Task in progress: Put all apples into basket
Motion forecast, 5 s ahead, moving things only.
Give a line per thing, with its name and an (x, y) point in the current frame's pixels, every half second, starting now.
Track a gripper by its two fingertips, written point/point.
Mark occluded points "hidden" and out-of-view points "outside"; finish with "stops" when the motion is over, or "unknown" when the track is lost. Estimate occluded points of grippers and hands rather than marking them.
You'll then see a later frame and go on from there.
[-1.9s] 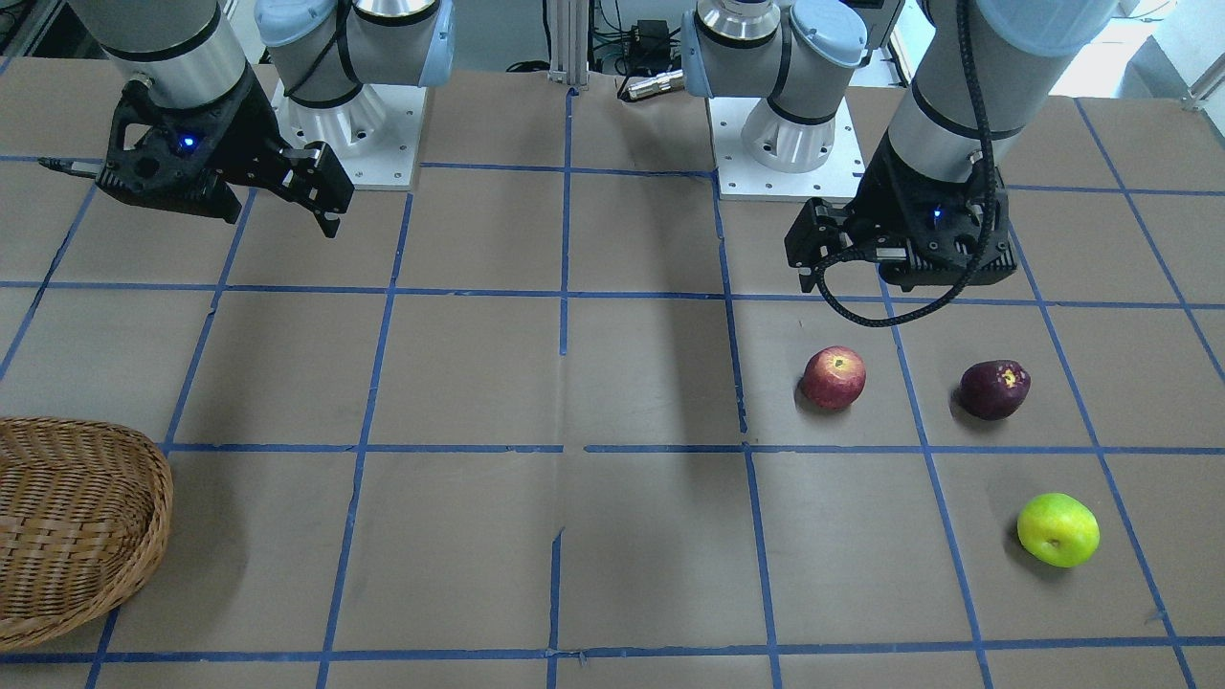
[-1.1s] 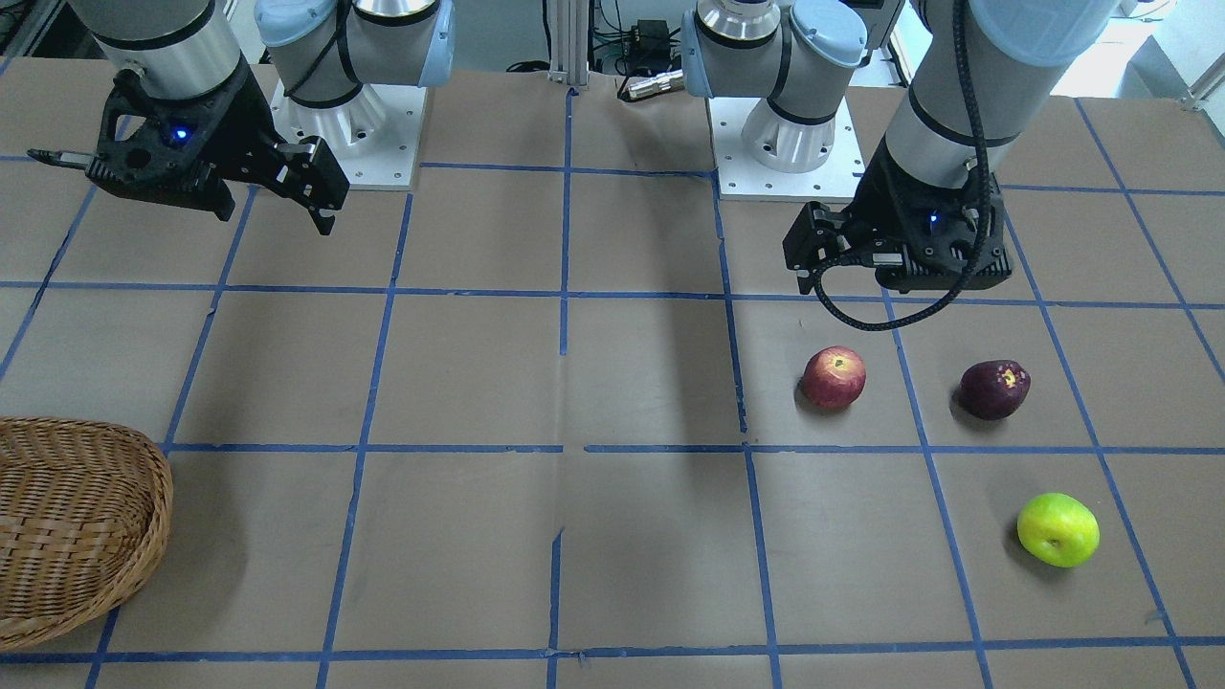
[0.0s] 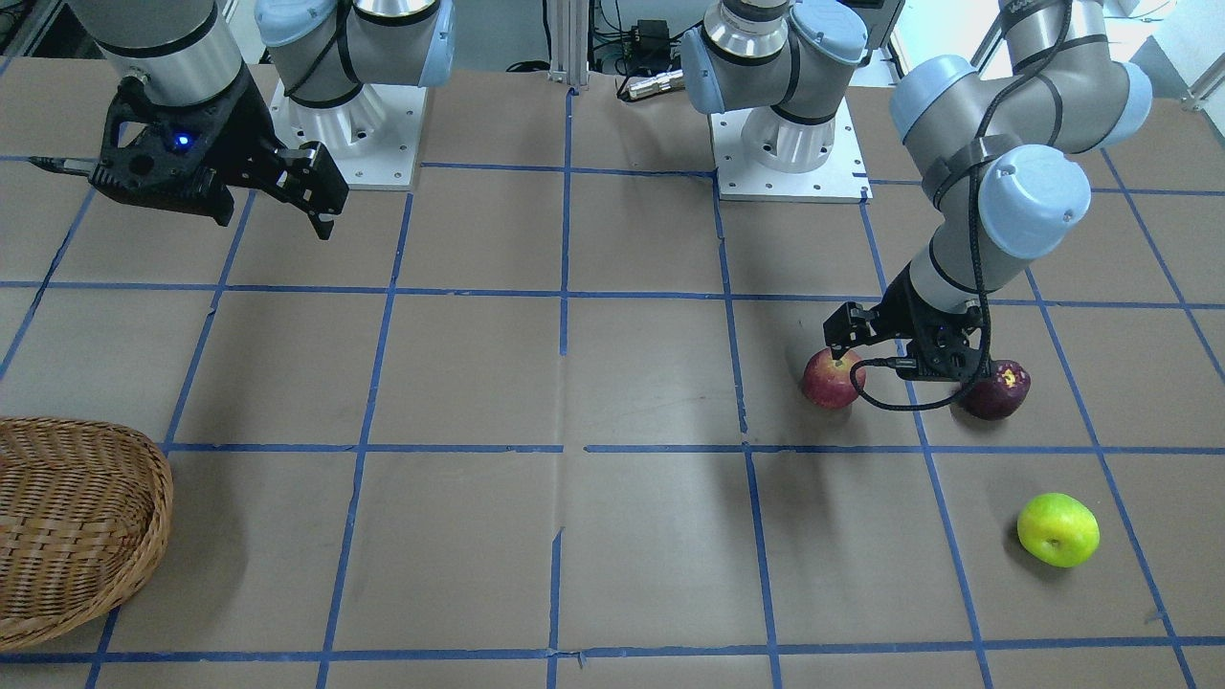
red apple: (833, 379) (833, 379) (832, 380) (831, 382) (779, 390) (642, 408) (588, 414) (568, 416) (551, 417) stops
robot's left gripper: (905, 352)/(836, 351) (877, 370)/(814, 369) (859, 381)/(799, 378) (855, 386)/(799, 383) (845, 393)/(791, 389) (684, 421)/(627, 416) (585, 426)/(530, 425) (592, 422)/(523, 424) (721, 407)/(646, 410) (963, 401)/(891, 398) (1044, 388)/(979, 379)
robot's right gripper: (327, 235)/(236, 222) (329, 234)/(238, 222) (330, 233)/(239, 220) (330, 235)/(241, 222) (329, 236)/(240, 223) (330, 236)/(241, 223) (332, 237)/(243, 224) (331, 240)/(242, 227) (338, 280)/(252, 265) (443, 359)/(365, 342) (554, 410)/(481, 403)

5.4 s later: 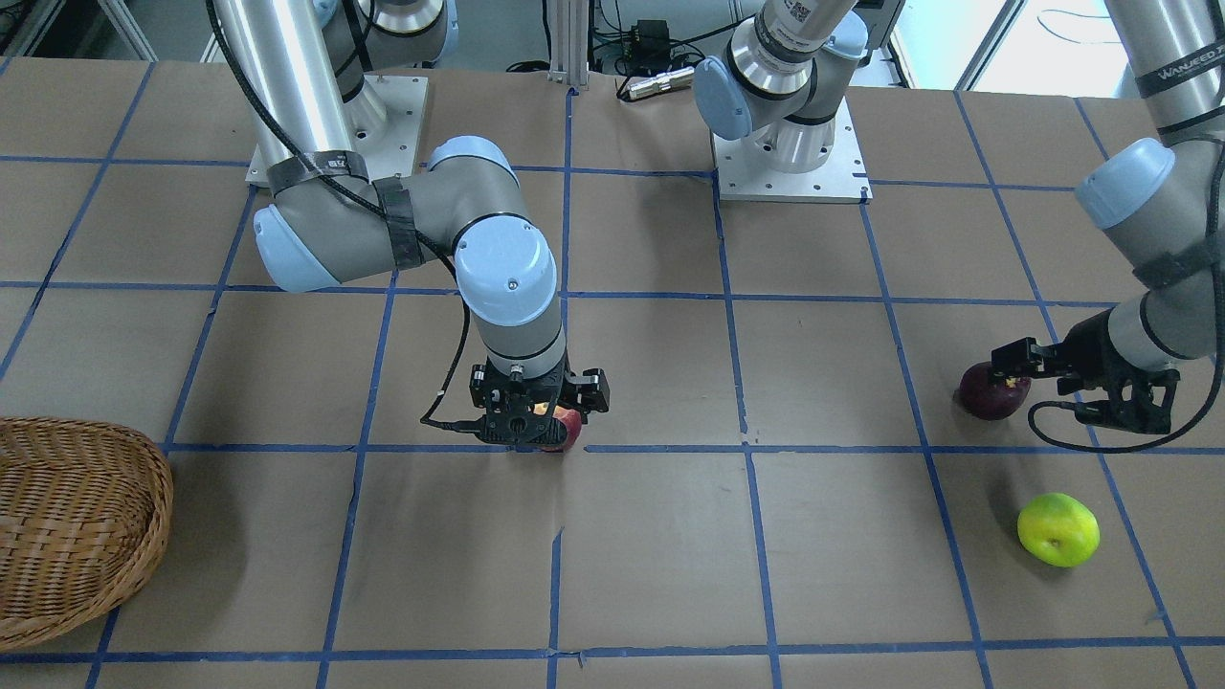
red apple: (551, 421) (551, 423) (508, 427) (379, 433) (249, 439) (143, 471) (42, 509) (14, 522) (25, 521) stops
dark purple apple: (993, 389) (993, 389) (990, 391) (981, 397) (972, 403) (832, 414) (663, 426) (570, 435) (547, 439) stops
robot's left gripper: (1054, 388)/(990, 377) (1041, 389)/(979, 379) (1028, 397)/(968, 387) (1020, 389)/(970, 381) (1010, 403)/(956, 390) (855, 423)/(795, 408) (669, 435)/(608, 427) (594, 428)/(535, 425) (587, 432)/(517, 428) (735, 440)/(662, 438) (973, 460)/(897, 449)
robot's right gripper: (581, 416)/(512, 412) (582, 420)/(515, 416) (578, 423)/(519, 420) (543, 427)/(483, 420) (314, 441)/(242, 430) (120, 456)/(43, 450) (32, 519)/outside (54, 529)/outside (61, 527)/outside (58, 499)/outside (250, 458)/(168, 439)

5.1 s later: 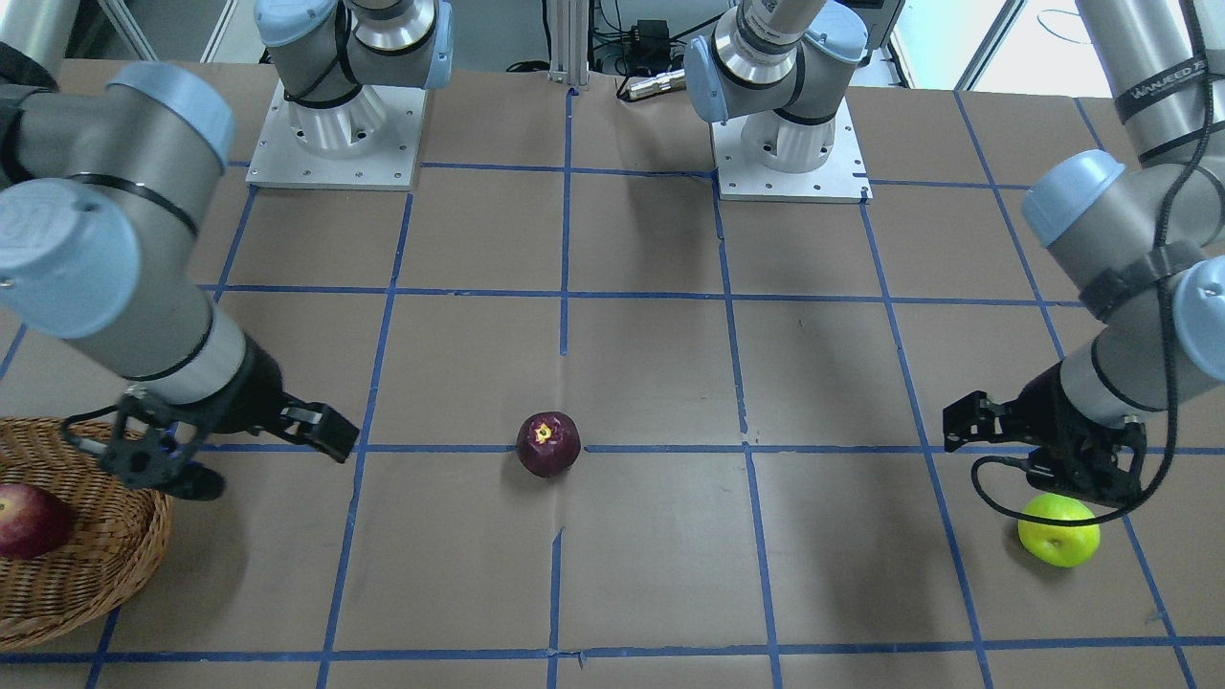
dark purple apple: (547, 444) (547, 444) (547, 444) (547, 446) (547, 449) (417, 458) (260, 467) (109, 477) hidden hidden hidden
green apple: (1057, 530) (1057, 530) (1057, 530) (1052, 522) (1046, 511) (927, 494) (784, 475) (644, 457) (587, 458) (534, 459) (540, 457)
robot's left gripper: (1021, 464)/(944, 446) (1107, 501)/(1030, 468) (1111, 536)/(1039, 500) (1082, 550)/(1016, 513) (1071, 538)/(1008, 501) (992, 491)/(930, 459) (855, 450)/(789, 431) (678, 465)/(608, 457) (586, 468)/(518, 465) (575, 460)/(504, 458) (625, 426)/(546, 424)
robot's right gripper: (335, 454)/(258, 429) (537, 458)/(472, 422) (587, 457)/(527, 419) (582, 453)/(524, 416) (579, 452)/(527, 420) (567, 457)/(518, 427) (406, 488)/(352, 456) (140, 477)/(74, 453) outside outside outside

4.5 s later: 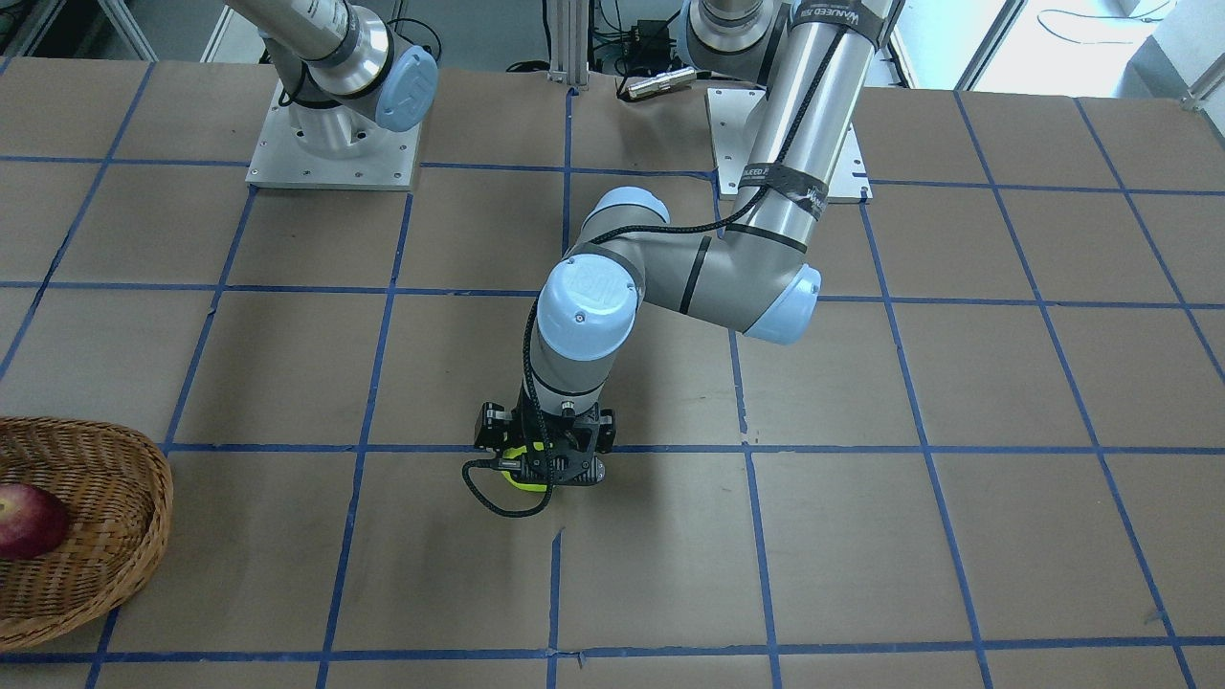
robot's left gripper: (574, 460)/(504, 458) (617, 430)/(538, 429) (740, 363)/(654, 359) (864, 264)/(773, 261) (893, 242)/(802, 243) (897, 265)/(806, 267) (907, 262)/(814, 265) stops
robot's right gripper: outside outside outside outside outside (280, 451)/(200, 420) (497, 447)/(423, 414) (572, 463)/(502, 436) (589, 466)/(522, 442) stops

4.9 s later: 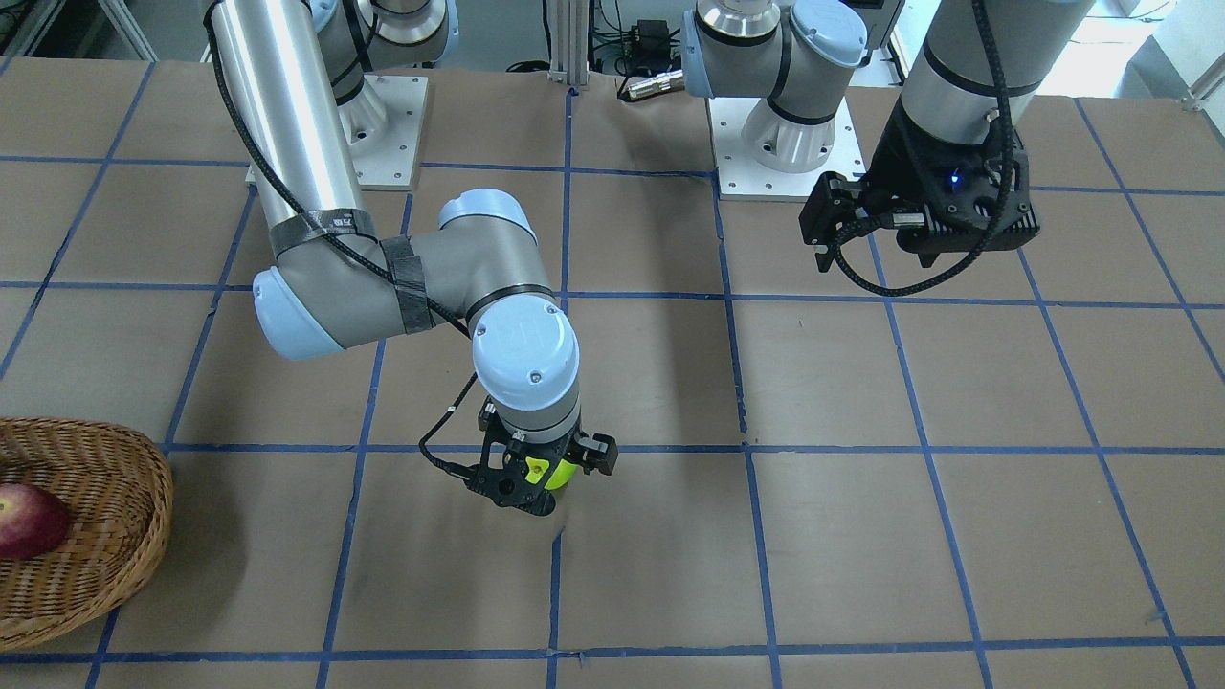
green apple: (545, 459) (544, 456) (539, 462) (534, 469) (378, 470) (211, 470) (45, 471) (41, 494) (60, 521) (79, 548) (83, 554)
robot's right gripper: (586, 463)/(519, 439) (578, 458)/(513, 433) (568, 452)/(505, 428) (564, 467)/(503, 444) (514, 464)/(445, 439) (253, 455)/(167, 437) (77, 451)/outside (72, 511)/outside (94, 508)/(10, 503) (96, 482)/(7, 477) (73, 370)/outside

